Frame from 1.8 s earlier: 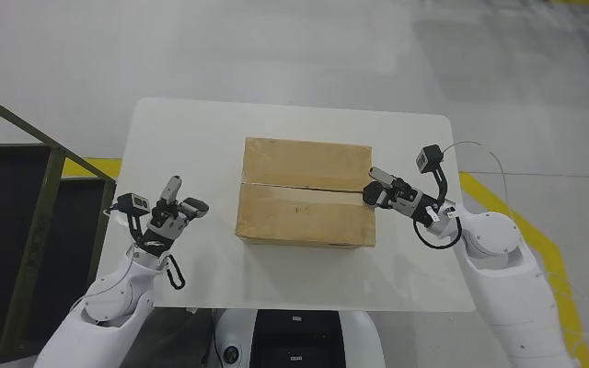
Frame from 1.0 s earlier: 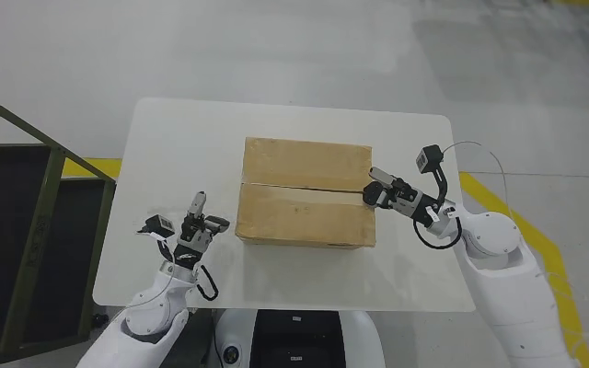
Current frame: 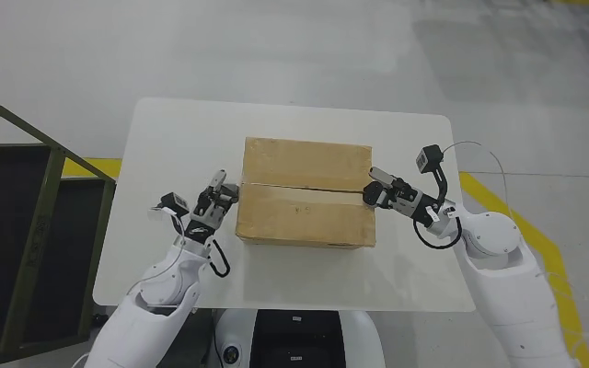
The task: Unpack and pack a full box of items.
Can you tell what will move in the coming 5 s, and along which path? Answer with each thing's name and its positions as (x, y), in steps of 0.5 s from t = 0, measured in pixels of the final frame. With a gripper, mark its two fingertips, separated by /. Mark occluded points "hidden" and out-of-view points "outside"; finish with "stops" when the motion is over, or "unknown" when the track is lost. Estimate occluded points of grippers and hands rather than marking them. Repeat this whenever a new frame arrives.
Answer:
clear tape strip: hidden hidden hidden hidden hidden (222, 181) (212, 179) (206, 177) (201, 177) (202, 182) (202, 188)
robot's left gripper: (234, 184)/(221, 169) (238, 188)/(223, 168) (240, 195)/(218, 164) (235, 182)/(216, 160) (221, 170)/(204, 154) (201, 165)/(187, 156) (175, 165)/(158, 157) (163, 160)/(152, 155) (150, 160)/(146, 158) (159, 174)/(146, 168) (156, 186)/(144, 179)

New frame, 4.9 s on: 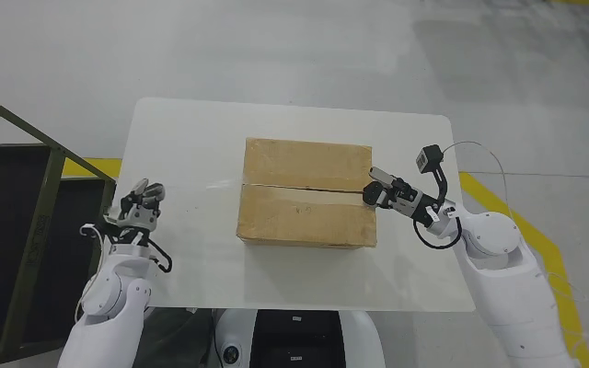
clear tape strip: (202, 187) (199, 192) (215, 198) (229, 197) (234, 193) (237, 190) (234, 193) (227, 195) (229, 195) (226, 180) (234, 176)
robot's left gripper: (155, 183)/(143, 176) (142, 183)/(138, 182) (191, 196)/(185, 192) (222, 201)/(210, 186) (229, 187)/(218, 174) (232, 187)/(223, 175) (230, 196)/(220, 184) (214, 204)/(182, 181) (231, 211)/(200, 185) (240, 203)/(211, 175) (246, 186)/(215, 155)

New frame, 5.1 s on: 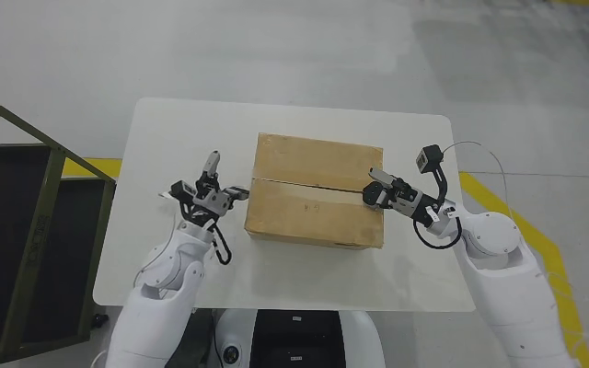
clear tape strip: (236, 176) (238, 178) (239, 176) (229, 178) (214, 183) (215, 185) (215, 185) (215, 185) (215, 186) (204, 174) (225, 162)
robot's left gripper: (246, 182)/(214, 152) (248, 175)/(209, 151) (261, 174)/(225, 160) (261, 183)/(227, 171) (212, 199)/(177, 176) (217, 203)/(190, 172) (217, 207)/(197, 174) (214, 199)/(204, 181) (208, 187)/(208, 187) (181, 168)/(180, 168) (221, 151)/(221, 151)

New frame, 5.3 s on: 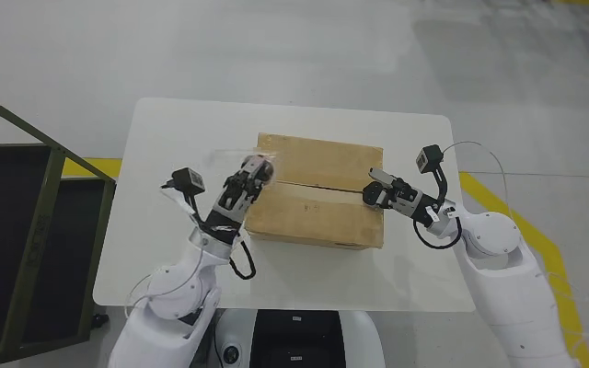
clear tape strip: (250, 159) (276, 164) (289, 162) (294, 162) stops
robot's left gripper: (263, 157)/(261, 153) (276, 169)/(259, 153) (272, 176)/(241, 167) (197, 163)/(163, 145) (162, 162)/(132, 135) (147, 145)/(115, 113) stops
robot's right gripper: (371, 169)/(365, 192) (371, 169)/(365, 192) (371, 169)/(365, 192) (371, 169)/(365, 192) (371, 169)/(365, 192) (371, 169)/(365, 192) (371, 169)/(365, 192) (375, 158)/(363, 185) (330, 146)/(324, 177) (326, 143)/(319, 176) (283, 132)/(286, 168)

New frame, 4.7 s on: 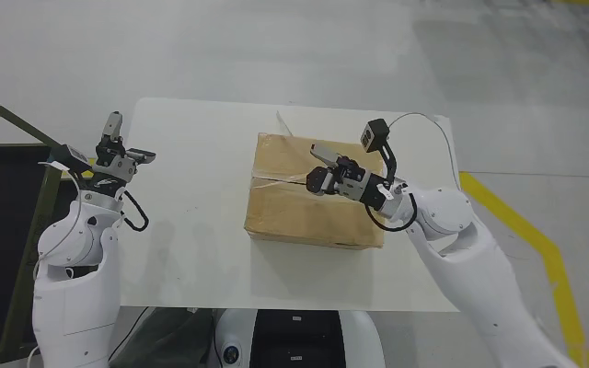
clear tape strip: (294, 162) (294, 162) (294, 162) (294, 162) (294, 162) (294, 162) (294, 162) (294, 162) (294, 162) (295, 162) (304, 170)
robot's right gripper: (314, 145)/(308, 177) (279, 121)/(284, 158) (270, 132)/(308, 144) (266, 146)/(307, 139) (267, 144)/(310, 136) (269, 141)/(310, 124) (263, 135)/(304, 118) (261, 132)/(292, 118) (275, 121)/(275, 121) (276, 108)/(277, 108) (308, 130)/(310, 129)

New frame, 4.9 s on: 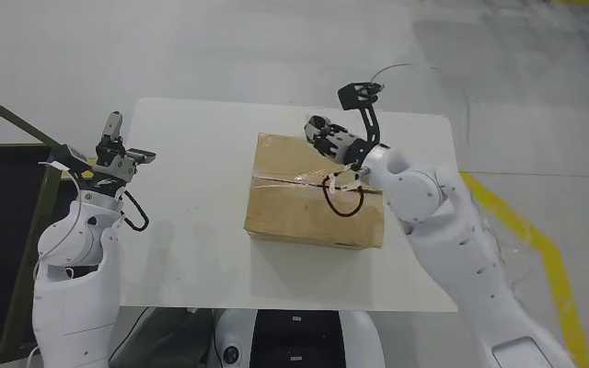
clear tape strip: (303, 169) (308, 171) (312, 173) (314, 177) (318, 181) stops
robot's right gripper: (304, 126)/(304, 126) (319, 138)/(325, 137) (339, 139)/(341, 138) (344, 144)/(346, 143) (349, 158)/(368, 158) (360, 170)/(397, 175) (377, 156)/(410, 162) (344, 129)/(349, 130) (282, 138)/(283, 138) (245, 153)/(245, 153) (242, 173)/(242, 173)

